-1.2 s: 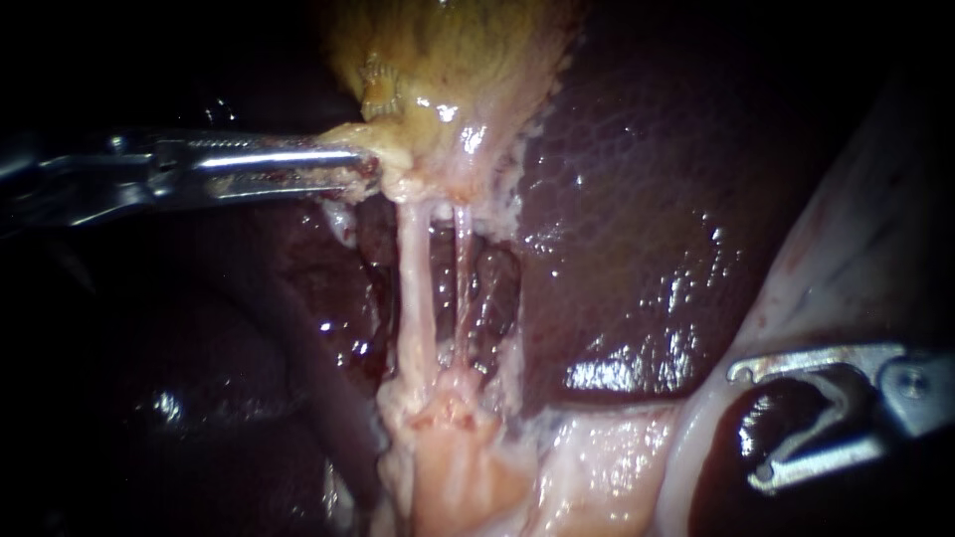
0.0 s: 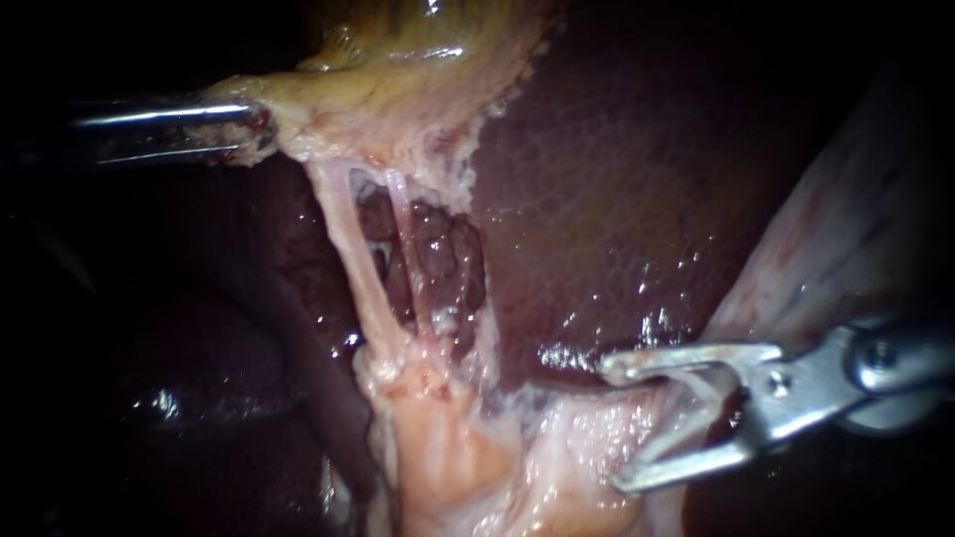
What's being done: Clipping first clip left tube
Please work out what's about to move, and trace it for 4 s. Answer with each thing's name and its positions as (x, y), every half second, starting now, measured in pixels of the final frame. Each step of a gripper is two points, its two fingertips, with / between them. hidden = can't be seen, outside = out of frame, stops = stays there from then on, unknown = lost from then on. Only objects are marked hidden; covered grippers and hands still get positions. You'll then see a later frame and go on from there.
white surgical clip: (679, 412) (515, 352) (455, 309) (435, 311) (414, 321) (395, 339) (380, 357) (370, 376) (360, 395)
thick pale pink duct: (357, 263) (357, 263) (358, 264) (358, 266) (358, 267) (357, 269) (355, 273) (351, 281) (346, 289)
left gripper: (269, 113)/(270, 143) (269, 113)/(270, 143) (272, 114)/(274, 144) (276, 117)/(278, 146) (278, 118)/(279, 148) (278, 118)/(279, 148) (277, 120)/(279, 150) (277, 127)/(278, 156) (276, 133)/(277, 162)
right gripper: (603, 367)/(613, 483) (448, 306)/(445, 415) (400, 269)/(383, 363) (384, 272)/(364, 360) (364, 283)/(347, 371) (343, 303)/(326, 392) (325, 327)/(311, 407) (313, 357)/(304, 413) (300, 386)/(297, 420)

